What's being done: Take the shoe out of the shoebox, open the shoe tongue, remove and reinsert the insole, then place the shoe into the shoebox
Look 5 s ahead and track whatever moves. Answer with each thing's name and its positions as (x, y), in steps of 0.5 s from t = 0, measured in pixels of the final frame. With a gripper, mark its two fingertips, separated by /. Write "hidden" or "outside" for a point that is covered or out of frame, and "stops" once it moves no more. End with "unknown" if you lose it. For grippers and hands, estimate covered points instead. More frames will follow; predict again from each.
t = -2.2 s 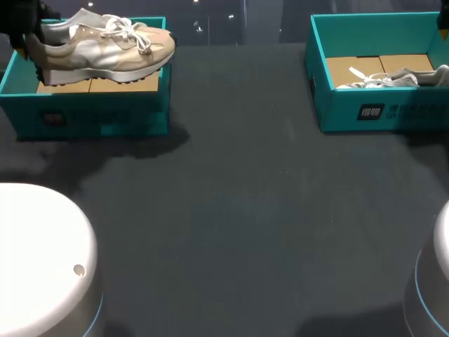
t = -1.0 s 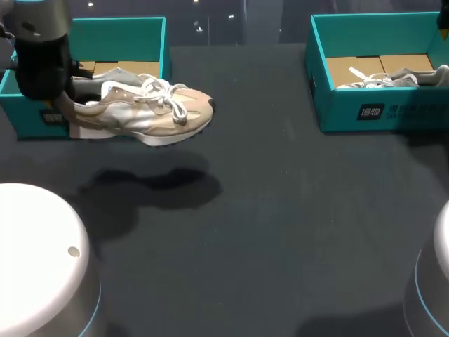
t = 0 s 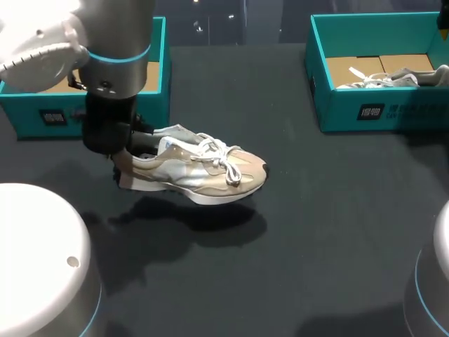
beige sneaker with white laces: (189, 167) (212, 181) (233, 195) (241, 202) (243, 204) stops
robot's left gripper: (117, 157)/(109, 156) (142, 175)/(134, 174) (167, 187)/(160, 186) (177, 193)/(169, 192) (179, 198)/(172, 197) (179, 201)/(172, 200) (179, 201)/(172, 200) (191, 200)/(168, 197) (200, 190)/(160, 193) (177, 176)/(137, 191) (168, 171)/(131, 194)

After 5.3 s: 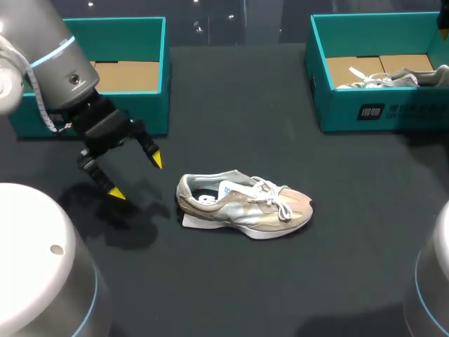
robot's left gripper: (157, 170)/(125, 198) (150, 172)/(123, 200) (132, 178)/(115, 207) (126, 181)/(112, 212) (126, 188)/(116, 220) (124, 190)/(116, 222) (133, 192)/(126, 223) (147, 190)/(141, 219) (153, 191)/(151, 220) (167, 190)/(166, 219) (176, 189)/(175, 218)

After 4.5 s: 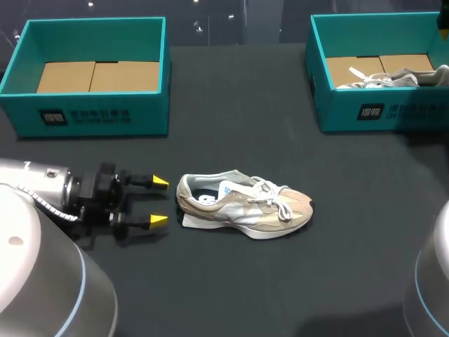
robot's left gripper: (167, 190)/(166, 219) (176, 189)/(175, 218) (184, 188)/(184, 218) (192, 190)/(191, 220) (198, 191)/(196, 221) (201, 192)/(198, 222) (203, 191)/(203, 222) stops

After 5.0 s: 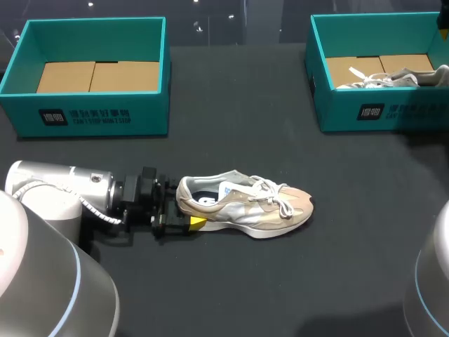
robot's right gripper: (445, 39)/outside (436, 40)/outside (385, 52)/(429, 53) (353, 72)/(399, 73) (349, 77)/(395, 78) (286, 124)/(331, 130) (275, 124)/(319, 130) (233, 153)/(277, 157) (222, 157)/(266, 158) (203, 175)/(245, 172) (197, 187)/(236, 180)

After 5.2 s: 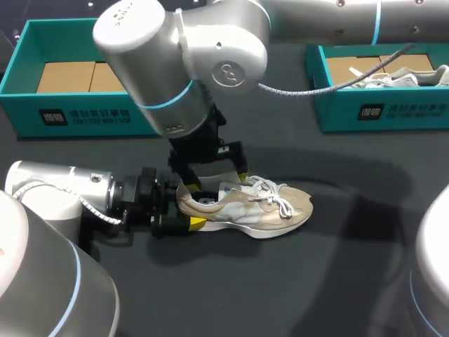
robot's right gripper: (201, 189)/(240, 181) (211, 192)/(247, 182) (219, 195)/(249, 187) (226, 197)/(255, 189) (236, 191)/(256, 186) (233, 198)/(251, 193) (243, 184)/(244, 184) (252, 180)/(253, 180) (270, 179)/(271, 179) (294, 180)/(295, 180) (299, 185)/(318, 187)

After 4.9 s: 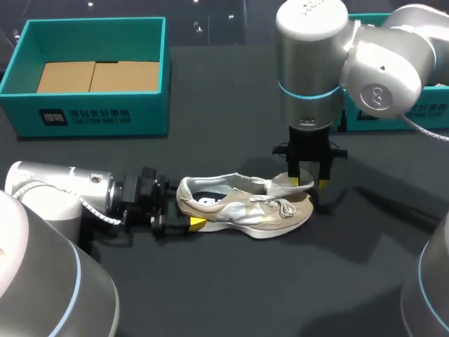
robot's right gripper: (299, 184)/(316, 186) (303, 179)/(322, 181) (276, 152)/(289, 149) (246, 149)/(246, 149) (229, 161)/(229, 161) (213, 174)/(213, 173) (211, 183)/(211, 183) (212, 189)/(212, 189) (210, 193)/(210, 193) (217, 199)/(217, 199) (232, 197)/(232, 197)

